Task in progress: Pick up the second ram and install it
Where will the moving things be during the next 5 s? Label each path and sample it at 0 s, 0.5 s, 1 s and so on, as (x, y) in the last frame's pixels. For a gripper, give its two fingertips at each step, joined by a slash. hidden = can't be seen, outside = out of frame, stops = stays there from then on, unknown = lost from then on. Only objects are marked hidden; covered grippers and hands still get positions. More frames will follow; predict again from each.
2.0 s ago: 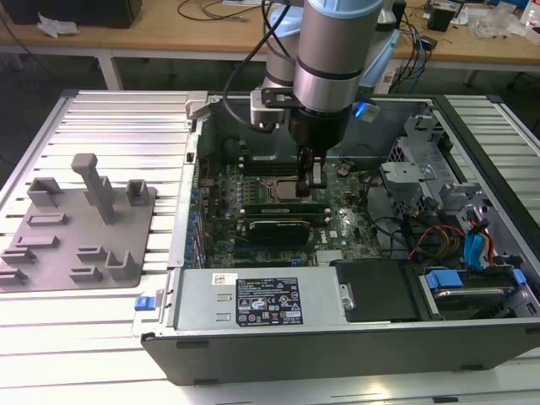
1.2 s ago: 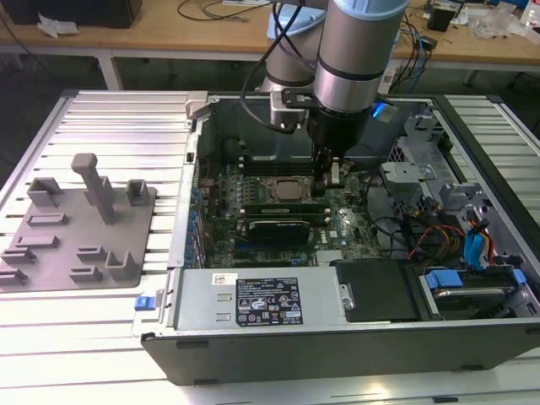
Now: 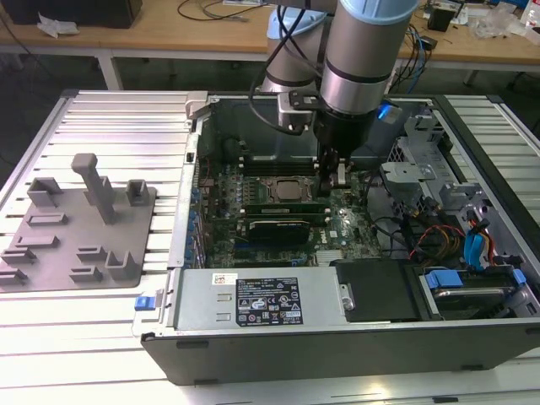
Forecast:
gripper: (320, 202)/(320, 202) (320, 205)/(320, 205) (319, 207)/(319, 207) (318, 209)/(318, 209) (318, 210)/(318, 210) (318, 210)/(318, 210) (321, 200)/(321, 200) (322, 195)/(322, 195) (322, 194)/(322, 194) (322, 194)/(322, 194) (309, 194)/(309, 194)

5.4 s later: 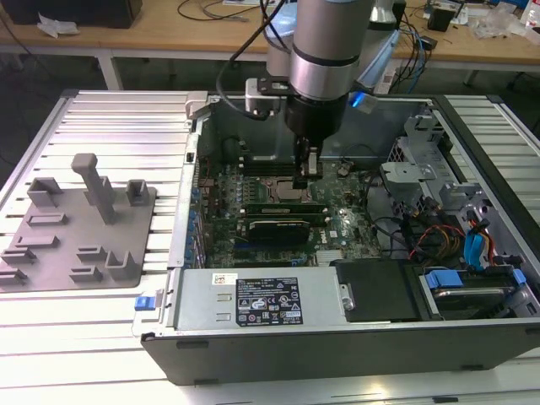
gripper: (297, 195)/(297, 195) (282, 195)/(282, 195) (278, 195)/(278, 195) (273, 200)/(273, 200) (272, 205)/(272, 205) (271, 207)/(271, 207) (270, 210)/(270, 210) (269, 212)/(269, 212) (269, 212)/(269, 212) (270, 203)/(270, 203) (271, 197)/(271, 197)

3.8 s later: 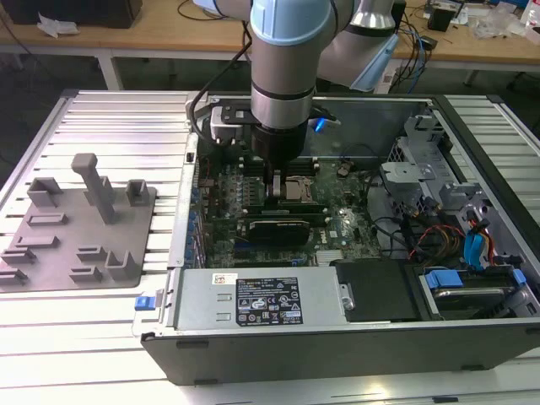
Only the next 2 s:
gripper: (269, 212)/(269, 212) (270, 207)/(270, 207) (271, 198)/(271, 198) (271, 197)/(271, 197) (285, 197)/(285, 197)

